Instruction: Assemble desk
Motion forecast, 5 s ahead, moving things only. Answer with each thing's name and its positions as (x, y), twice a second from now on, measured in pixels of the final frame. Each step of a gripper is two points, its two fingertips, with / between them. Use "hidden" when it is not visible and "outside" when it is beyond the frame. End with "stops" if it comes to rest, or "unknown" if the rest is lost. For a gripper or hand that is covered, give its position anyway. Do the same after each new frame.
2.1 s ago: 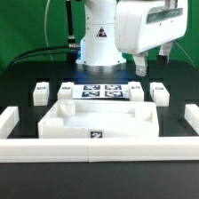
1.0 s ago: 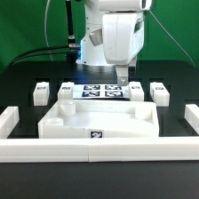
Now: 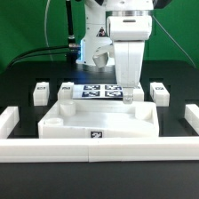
white square tabletop: (100, 121) (100, 121) (100, 121) (100, 121) (108, 122) (125, 124) (141, 125) (143, 126) stops
gripper: (128, 102)/(127, 92) (122, 112)/(122, 101) (116, 117)/(117, 107) (116, 112)/(117, 111) (116, 112)/(117, 111) (135, 114)/(135, 114) (147, 116)/(146, 115) (147, 118)/(145, 113) (148, 102)/(147, 93) (148, 89)/(155, 84) (145, 89)/(158, 84)

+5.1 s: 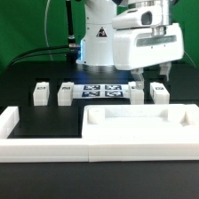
gripper: (144, 88)/(161, 83) (153, 88)/(179, 84) (151, 85)/(180, 82) (151, 80)/(180, 78) (143, 75)/(171, 75) (146, 82)/(174, 79) (147, 82)/(175, 80) (146, 81)/(174, 81) (148, 82)/(175, 82) (153, 84)/(181, 83) (154, 91)/(181, 91)

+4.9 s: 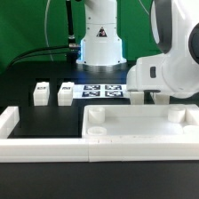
white table leg: (160, 94) (160, 94) (160, 94) (162, 86) (165, 78) (167, 75) (170, 71) (175, 65) (179, 63) (181, 64) (182, 64)
gripper: (154, 90)/(182, 90) (153, 96)/(180, 95) (155, 96)/(173, 96) (158, 95)/(170, 95) (160, 73)/(173, 72) (163, 78)/(177, 76) (166, 69)/(180, 67) (168, 58)/(183, 56) (173, 53)/(189, 51) (173, 42)/(190, 39) (175, 44)/(192, 42)

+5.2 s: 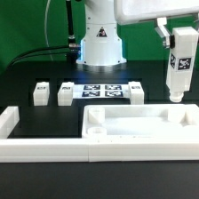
white table leg: (182, 64) (192, 79) (196, 86) (197, 91) (197, 91) (197, 93) (195, 97) (195, 99) stops
gripper: (175, 45)/(192, 42) (181, 58)/(197, 56) (188, 61)/outside (195, 72)/outside (195, 71)/outside (191, 73)/outside (188, 79)/outside (189, 80)/outside (178, 77)/outside (176, 67)/outside (177, 73)/outside

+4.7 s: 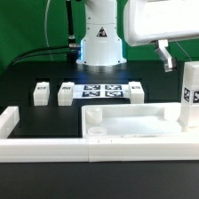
gripper: (176, 69)/outside (170, 75)/outside (170, 75)/outside (181, 76)/outside (186, 75)/outside (186, 74)/outside (193, 73)/outside (192, 71)/outside (184, 70)/outside (179, 74)/outside (179, 79)/outside

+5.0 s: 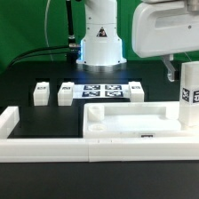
gripper: (179, 79)/outside (189, 78)/outside (187, 78)/outside (185, 79)/outside (185, 78)/outside (182, 77)/outside (176, 81)/outside (178, 81)/outside (181, 81)/outside (190, 79)/outside (188, 80)/outside

